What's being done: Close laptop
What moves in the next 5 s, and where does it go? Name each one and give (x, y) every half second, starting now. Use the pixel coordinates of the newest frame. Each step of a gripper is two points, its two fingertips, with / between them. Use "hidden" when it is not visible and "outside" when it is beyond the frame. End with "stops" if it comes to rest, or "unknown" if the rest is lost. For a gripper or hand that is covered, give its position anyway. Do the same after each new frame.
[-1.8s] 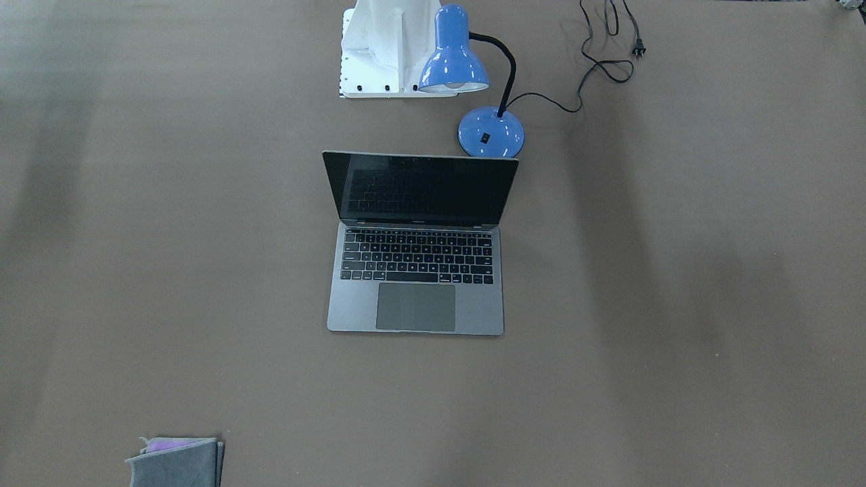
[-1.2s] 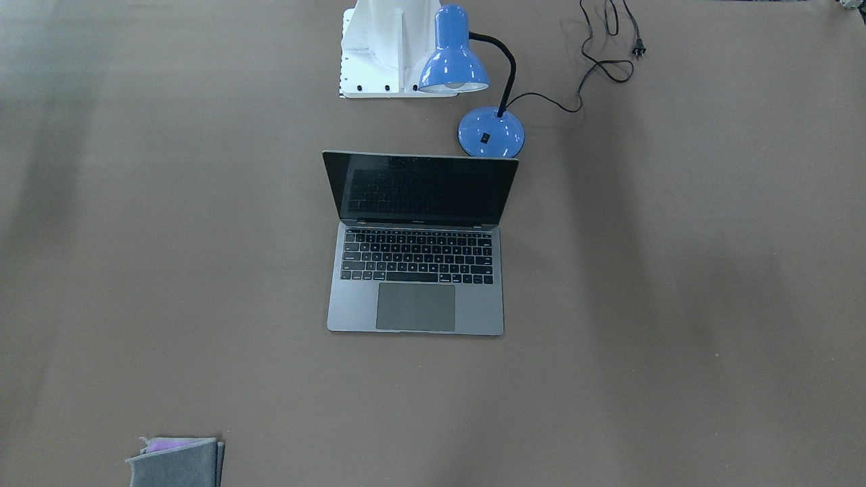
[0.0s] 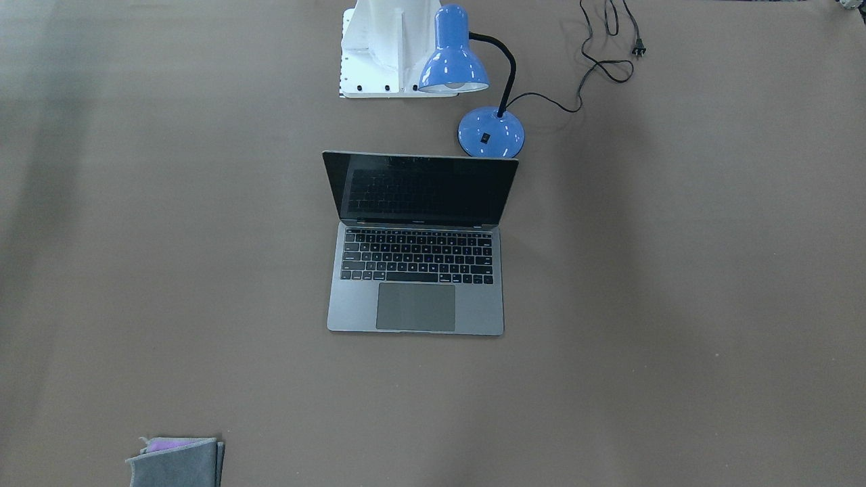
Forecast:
robot's left gripper: outside outside outside outside (843, 190)/(793, 157) (719, 185)/(681, 152) (634, 172)/(617, 157) (560, 161)/(560, 161) (507, 154)/(507, 154) (492, 150)/(492, 150) (492, 154)/(492, 154)
robot's right gripper: outside outside outside outside (109, 163)/(65, 179) (206, 139)/(170, 153) (238, 127)/(233, 130) (278, 113)/(278, 113) (325, 107)/(325, 107) (343, 121)/(343, 121) (339, 137)/(339, 137)

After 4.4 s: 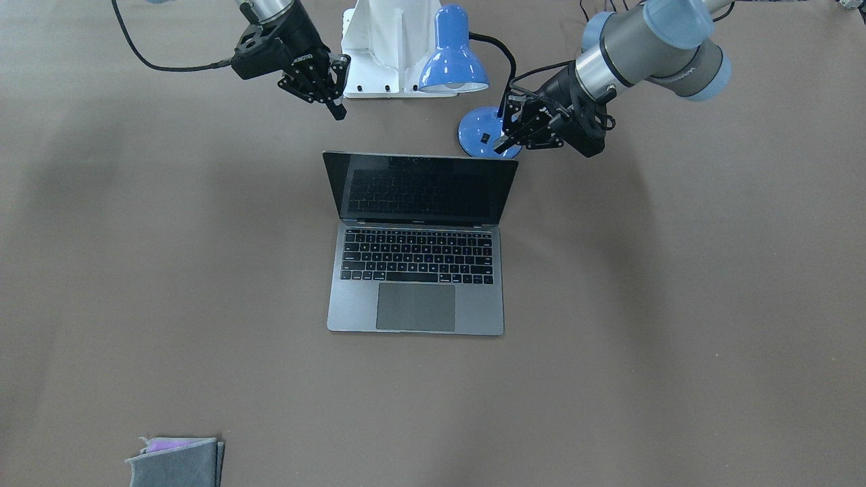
gray laptop: (418, 242) (418, 247) (418, 252) (418, 257) (417, 269) (417, 277) stops
robot's left gripper: (493, 151)/(493, 151) (491, 153)/(491, 153) (497, 170)/(497, 170) (501, 193)/(501, 193) (502, 229)/(502, 229) (496, 287)/(496, 287) (499, 311)/(499, 311) (516, 283)/(515, 283) (621, 233)/(588, 225) (812, 214)/(750, 196) outside
robot's right gripper: (343, 119)/(343, 119) (339, 135)/(339, 135) (344, 152)/(344, 152) (340, 178)/(340, 178) (337, 228)/(337, 228) (344, 270)/(344, 270) (342, 287)/(342, 287) (321, 287)/(321, 287) (242, 273)/(211, 271) (83, 213)/(19, 216) outside

